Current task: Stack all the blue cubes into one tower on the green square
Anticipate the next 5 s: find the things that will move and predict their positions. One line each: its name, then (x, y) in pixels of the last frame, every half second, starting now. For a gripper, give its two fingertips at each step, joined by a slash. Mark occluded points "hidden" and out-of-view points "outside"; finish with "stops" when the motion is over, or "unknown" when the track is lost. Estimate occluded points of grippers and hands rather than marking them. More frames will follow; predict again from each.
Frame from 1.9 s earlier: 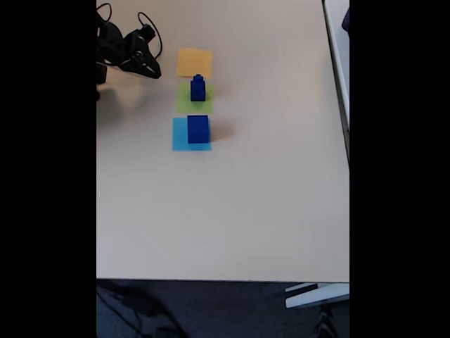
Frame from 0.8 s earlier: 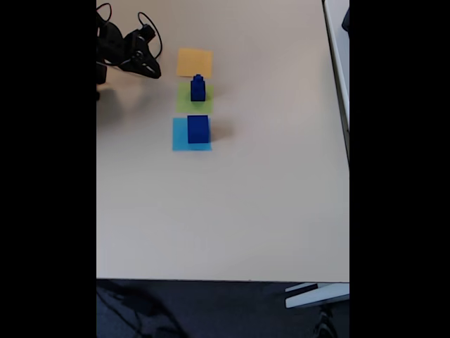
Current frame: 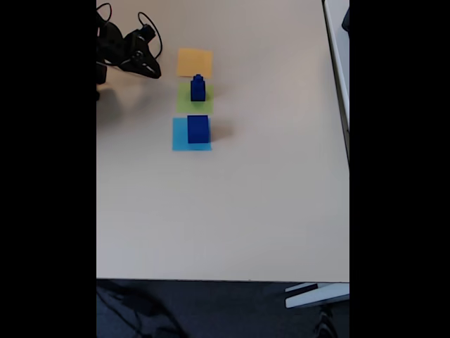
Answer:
gripper: (157, 81)/(157, 81) (157, 81)/(157, 81) (157, 81)/(157, 81) (157, 81)/(157, 81) (163, 78)/(163, 78) (175, 71)/(175, 71) (179, 68)/(179, 68) (181, 66)/(181, 66) (185, 53)/(185, 53) (200, 57)/(201, 57) (205, 52)/(205, 54)

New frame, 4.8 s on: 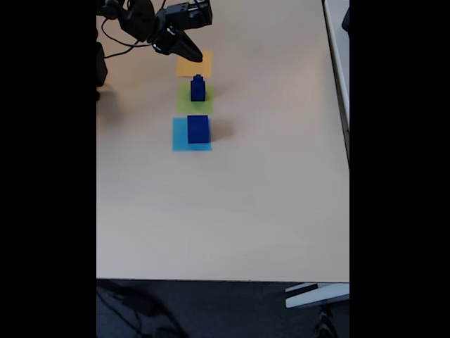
gripper: (204, 59)/(204, 61) (204, 46)/(204, 47) (204, 47)/(204, 49) (202, 47)/(202, 55) (201, 51)/(200, 66) (201, 62)/(199, 77) (202, 67)/(199, 83) (202, 67)/(200, 82) (200, 74)/(199, 88) stops

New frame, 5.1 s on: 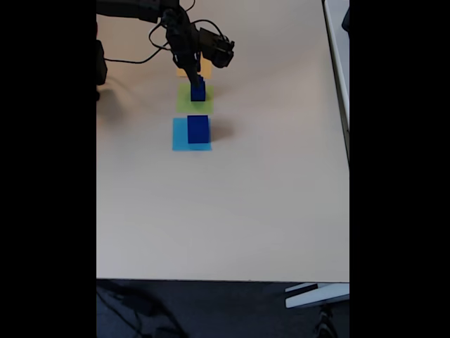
tiny blue cube: (198, 77) (198, 77) (198, 77) (198, 77) (198, 77) (198, 77) (201, 52) (199, 45) (196, 53) (195, 60) (196, 61)
gripper: (200, 75)/(198, 88) (200, 76)/(199, 87) (199, 77)/(198, 86) (198, 78)/(197, 83) (199, 79)/(198, 80) (198, 79)/(198, 81) (202, 53)/(202, 55) (201, 47)/(200, 49) (197, 57)/(196, 58) (197, 62)/(197, 64) (202, 57)/(201, 68)

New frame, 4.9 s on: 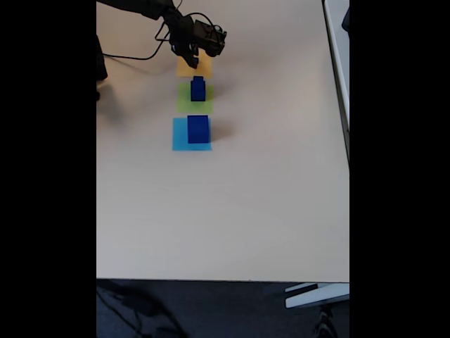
small blue cube: (198, 83) (198, 83) (198, 83) (198, 83) (198, 83) (198, 83) (199, 80) (201, 80) (210, 78) (205, 94) (201, 109)
gripper: (200, 60)/(198, 68) (218, 40)/(219, 54) (218, 53)/(218, 74) (211, 65)/(211, 85) (199, 73)/(199, 92) (197, 78)/(196, 95) (197, 79)/(197, 85) (200, 79)/(200, 84) (207, 78)/(207, 83) (200, 104)/(200, 109) (198, 113)/(198, 118)

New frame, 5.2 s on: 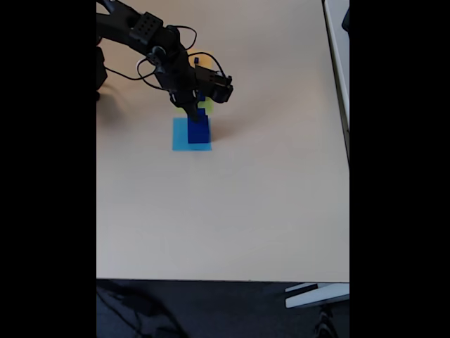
gripper: (197, 113)/(197, 119) (197, 116)/(197, 121) (197, 116)/(197, 122) (197, 117)/(197, 126) (206, 107)/(207, 124) (218, 81)/(219, 102) (216, 48)/(214, 70) (214, 37)/(210, 60) (211, 39)/(208, 60) (202, 56)/(199, 75) (200, 58)/(199, 72)

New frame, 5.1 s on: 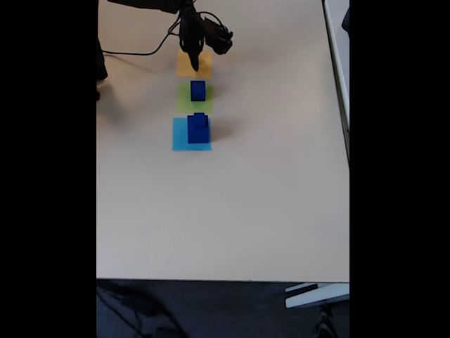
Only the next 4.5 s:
tiny blue cube: hidden (196, 60) (201, 55) (208, 57) (208, 77) (202, 96) (201, 108) (200, 113) stops
gripper: (200, 59)/(199, 71) (199, 60)/(198, 63) (201, 59)/(200, 60) (212, 53)/(212, 54) (209, 77)/(209, 79) (203, 95)/(204, 97) (201, 108)/(201, 110) (201, 111)/(201, 113) stops

